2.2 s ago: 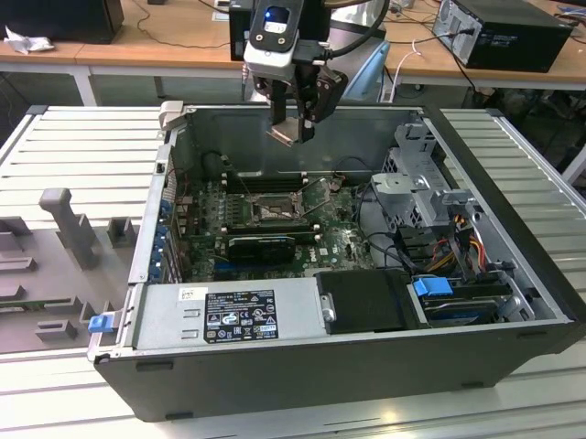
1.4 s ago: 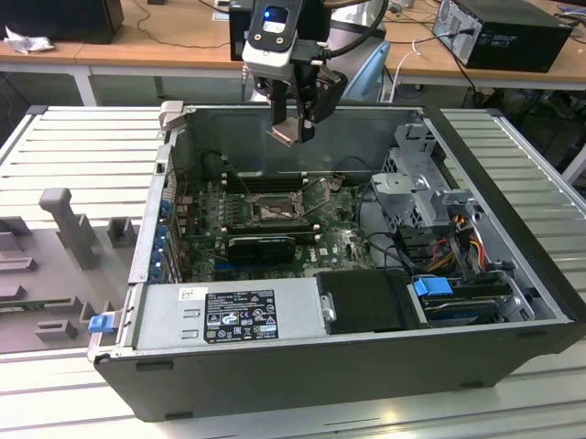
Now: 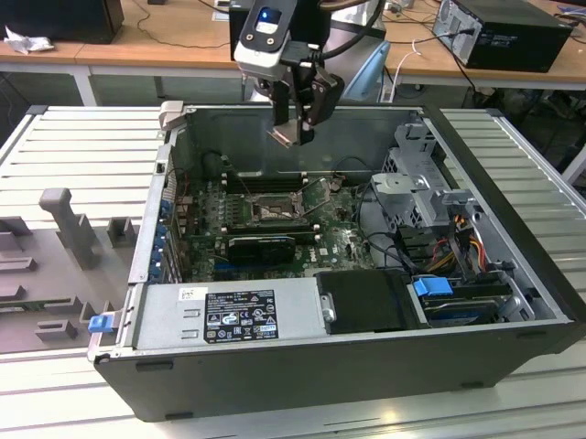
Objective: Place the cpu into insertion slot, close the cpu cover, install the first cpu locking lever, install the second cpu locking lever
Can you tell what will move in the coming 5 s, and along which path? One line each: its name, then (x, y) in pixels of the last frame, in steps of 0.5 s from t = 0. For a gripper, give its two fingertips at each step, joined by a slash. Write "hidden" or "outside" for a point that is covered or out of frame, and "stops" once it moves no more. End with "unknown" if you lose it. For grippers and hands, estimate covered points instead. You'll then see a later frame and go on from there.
cpu chip: (291, 134) (292, 135) (292, 137) (293, 139) (293, 141) (293, 141) (293, 142) (294, 142) (295, 144) (295, 146) (295, 150)
gripper: (303, 143)/(283, 126) (302, 144)/(285, 127) (302, 146)/(286, 128) (301, 148)/(286, 130) (301, 151)/(286, 133) (301, 151)/(287, 133) (301, 152)/(288, 134) (300, 153)/(289, 134) (299, 155)/(291, 136) (298, 158)/(291, 139) (297, 162)/(291, 142)

